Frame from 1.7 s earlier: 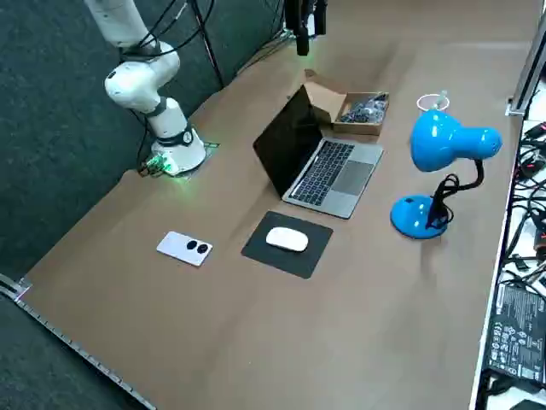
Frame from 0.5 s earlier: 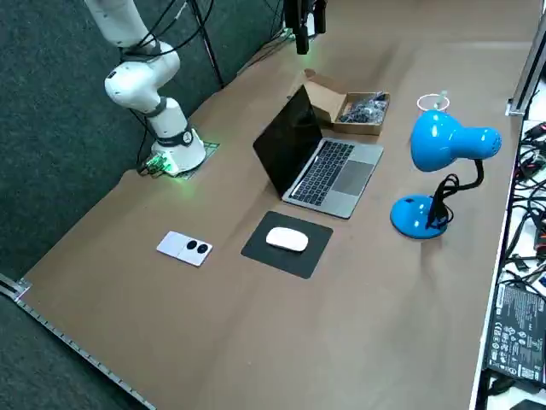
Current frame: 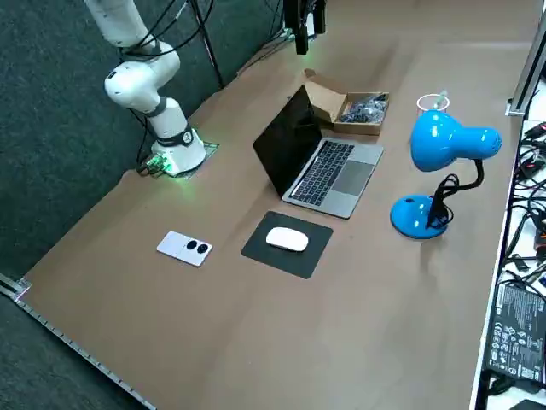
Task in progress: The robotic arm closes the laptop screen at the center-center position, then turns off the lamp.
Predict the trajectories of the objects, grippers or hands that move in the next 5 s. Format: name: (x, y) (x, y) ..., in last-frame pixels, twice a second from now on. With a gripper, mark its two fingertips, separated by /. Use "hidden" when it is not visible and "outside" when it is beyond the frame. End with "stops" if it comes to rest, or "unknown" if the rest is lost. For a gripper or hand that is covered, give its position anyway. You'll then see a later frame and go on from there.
black robot gripper: (302, 53)/(320, 32) (279, 53)/(298, 34) (257, 53)/(277, 35) (239, 55)/(259, 40) (245, 70)/(259, 59) (250, 85)/(259, 77) (256, 99)/(261, 95) (263, 110)/(267, 106) (271, 118)/(276, 114) (282, 118)/(286, 114) (293, 119)/(296, 114)

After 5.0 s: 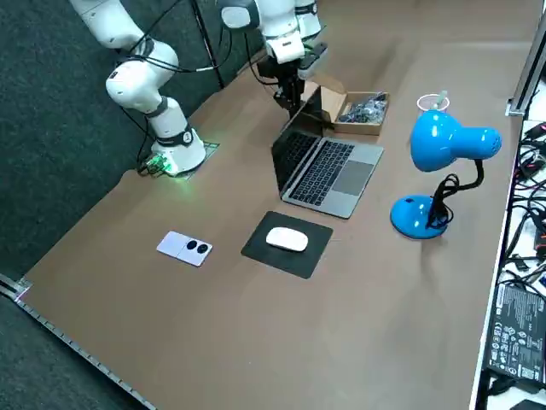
silver laptop: (324, 158) (328, 164) (332, 171) (333, 174) stops
black robot gripper: (293, 119)/(296, 114) (316, 137)/(319, 133) (339, 155)/(343, 152) (350, 156)/(353, 152) (358, 154)/(362, 150) (365, 151)/(369, 147) (371, 147)/(374, 142) (378, 142)/(382, 138) (385, 136)/(391, 132) (391, 141)/(398, 137) (396, 155)/(403, 152)

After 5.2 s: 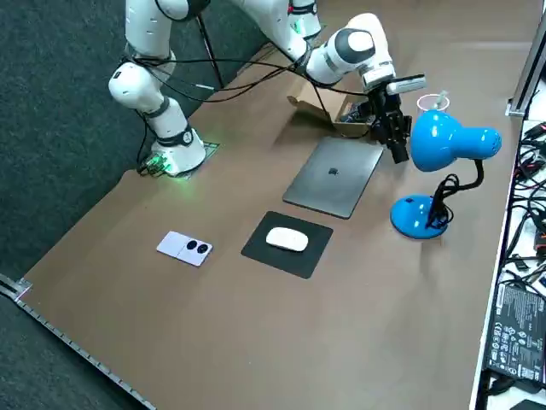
black robot gripper: (398, 162)/(405, 160) (401, 174)/(408, 171) (403, 186)/(411, 182) (404, 192)/(411, 189) (405, 198)/(412, 195) stops

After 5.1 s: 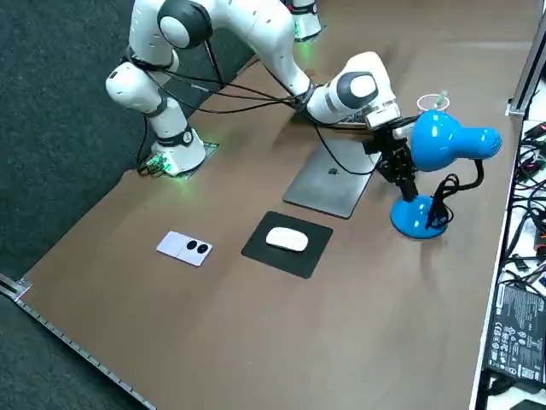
black robot gripper: (408, 201)/(415, 197) (409, 201)/(416, 197) (410, 201)/(417, 197) (411, 202)/(419, 198) (413, 203)/(421, 199) (414, 203)/(421, 200) (414, 203)/(421, 200) (414, 204)/(422, 200) (415, 204)/(422, 201) (417, 204)/(425, 200) (420, 203)/(428, 200)

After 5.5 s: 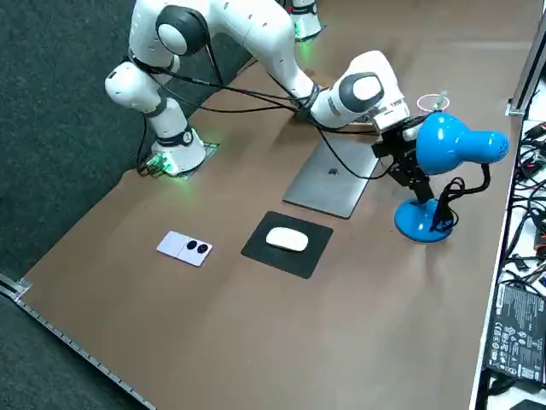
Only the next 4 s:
black robot gripper: (423, 202)/(431, 199) (422, 188)/(429, 184) (418, 172)/(427, 168) (401, 156)/(418, 148) (383, 137)/(404, 126) (361, 111)/(382, 99) (339, 87)/(358, 74) (312, 71)/(333, 55) (286, 55)/(308, 37)

